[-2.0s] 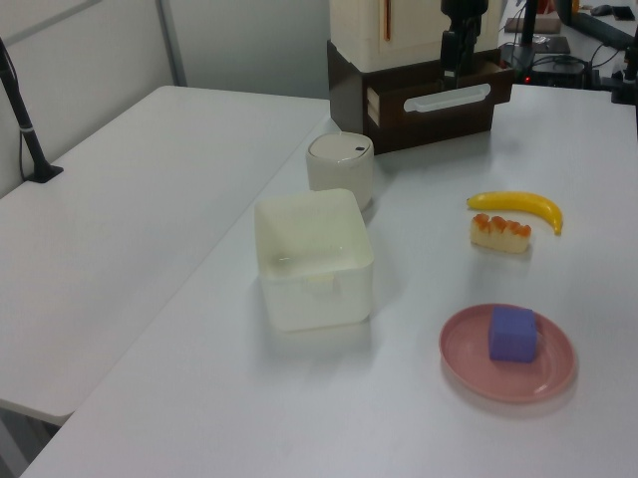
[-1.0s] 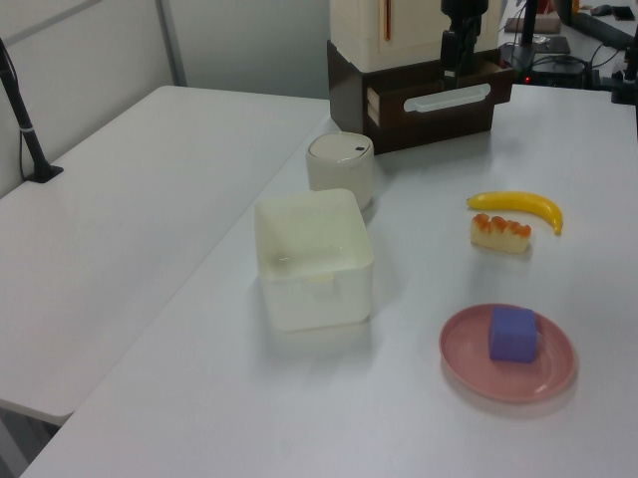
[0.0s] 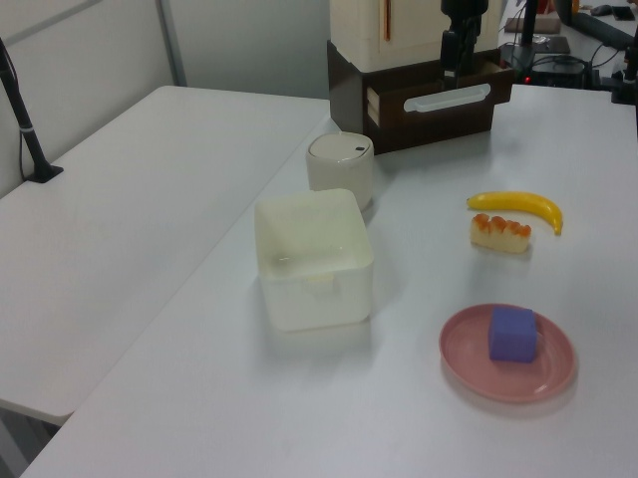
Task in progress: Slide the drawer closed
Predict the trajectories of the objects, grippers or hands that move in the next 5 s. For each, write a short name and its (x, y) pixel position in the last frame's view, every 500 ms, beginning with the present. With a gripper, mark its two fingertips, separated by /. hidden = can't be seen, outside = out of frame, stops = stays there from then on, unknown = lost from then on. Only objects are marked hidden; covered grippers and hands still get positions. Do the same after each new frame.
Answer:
gripper: (466, 65)/(452, 86) (465, 65)/(452, 87) (466, 72)/(458, 92) (468, 89)/(467, 94) (467, 92)/(467, 92) (467, 91)/(467, 91) (471, 83)/(471, 83) (474, 84)/(474, 85) (479, 103)/(479, 103) (479, 118)/(479, 118) (466, 122)/(466, 122)

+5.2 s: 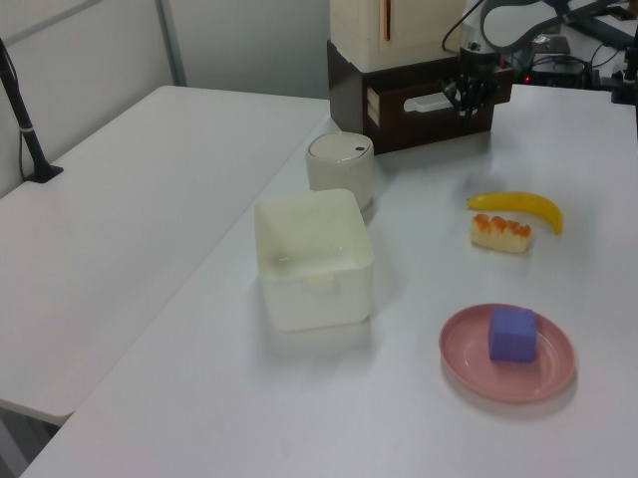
dark brown drawer with white handle: (442, 95) (440, 93) (437, 89) (433, 85) stops
gripper: (465, 122)/(465, 122) (454, 120)/(454, 120) (452, 108)/(451, 108) (452, 104)/(452, 104) (451, 104)/(451, 104) (431, 108)/(431, 109) (433, 107)/(433, 107) (453, 96)/(452, 98) (465, 86)/(453, 105) (473, 62)/(458, 83) (474, 64)/(456, 84)

